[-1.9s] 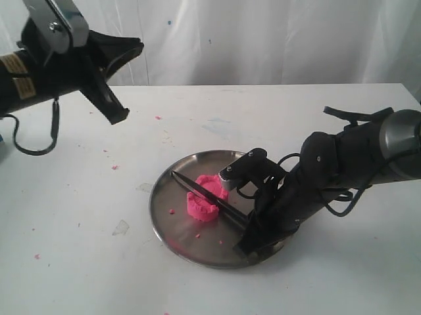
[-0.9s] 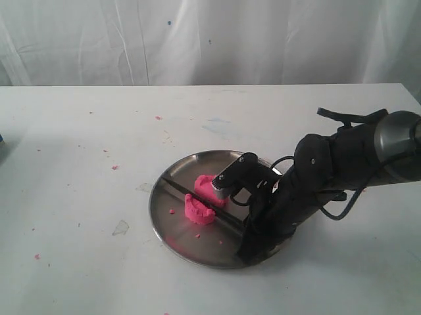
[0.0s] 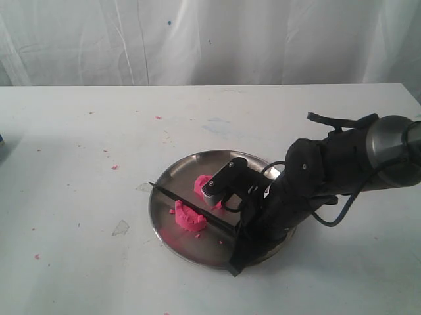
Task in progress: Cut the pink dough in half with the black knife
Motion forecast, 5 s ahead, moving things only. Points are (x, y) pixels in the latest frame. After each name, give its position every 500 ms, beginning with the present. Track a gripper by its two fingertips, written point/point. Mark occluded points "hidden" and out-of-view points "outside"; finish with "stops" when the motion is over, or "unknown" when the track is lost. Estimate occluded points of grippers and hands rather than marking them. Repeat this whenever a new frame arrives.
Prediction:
black knife: (201, 211) (212, 203) (225, 195) (237, 151) (254, 159) (262, 180) (255, 184) (251, 186) (251, 189) (252, 191) (252, 192)
pink dough half: (210, 190) (211, 190) (219, 185) (225, 182) stops
robot's right gripper: (239, 255)/(246, 246) (242, 243)/(250, 235) (253, 232)/(262, 226) (248, 184)/(257, 178) (281, 209)/(291, 206) (268, 217)/(277, 213) (266, 221)/(276, 217) (266, 220)/(275, 217) (264, 221)/(277, 215) (263, 219)/(277, 212) (282, 177)/(297, 172)

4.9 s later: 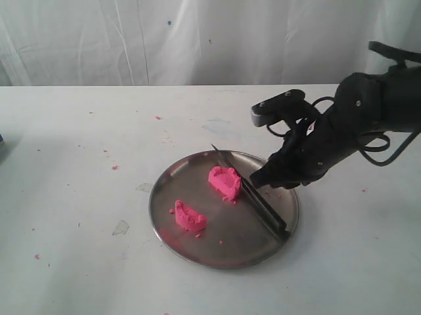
robot's right gripper: (269, 184)/(284, 178) (342, 163)/(344, 163) outside outside outside outside outside stops

